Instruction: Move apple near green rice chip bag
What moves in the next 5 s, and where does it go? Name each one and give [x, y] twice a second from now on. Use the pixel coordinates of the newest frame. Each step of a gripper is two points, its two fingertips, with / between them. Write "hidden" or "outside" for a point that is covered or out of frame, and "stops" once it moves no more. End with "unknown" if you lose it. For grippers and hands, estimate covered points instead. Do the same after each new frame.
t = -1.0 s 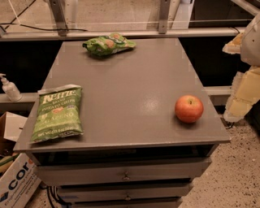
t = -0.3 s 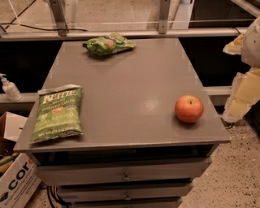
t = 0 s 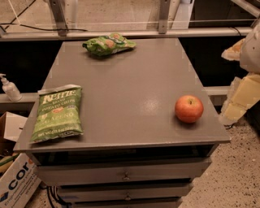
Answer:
red apple: [189, 109] [189, 109] [189, 109] [189, 109] [189, 107] [190, 100] [195, 86] [195, 84] [194, 82] [183, 61] [169, 51]
robot gripper with yellow fingers: [224, 121]/[223, 55] [207, 124]/[209, 72] [198, 122]/[200, 76] [193, 128]/[195, 84] [189, 126]/[191, 91] [187, 116]/[190, 91] [192, 100]/[194, 77] [192, 98]/[195, 75] [190, 96]/[193, 73] [178, 75]/[181, 54] [164, 64]/[167, 45]

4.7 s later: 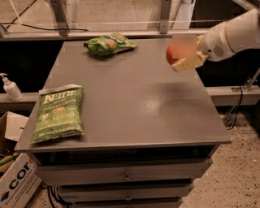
red apple: [179, 54] [164, 49] [149, 43] [139, 42] [132, 42] [130, 43] [132, 46] [134, 49] stops
robot gripper with yellow fingers: [173, 68]/[177, 48] [159, 61]/[162, 44] [145, 55]/[147, 40] [135, 53]/[135, 39] [128, 52]/[129, 39] [124, 53]/[126, 39] [125, 55]/[126, 37] [125, 57]/[127, 36] [128, 57]/[130, 36] [137, 58]/[139, 36] [156, 58]/[157, 37]

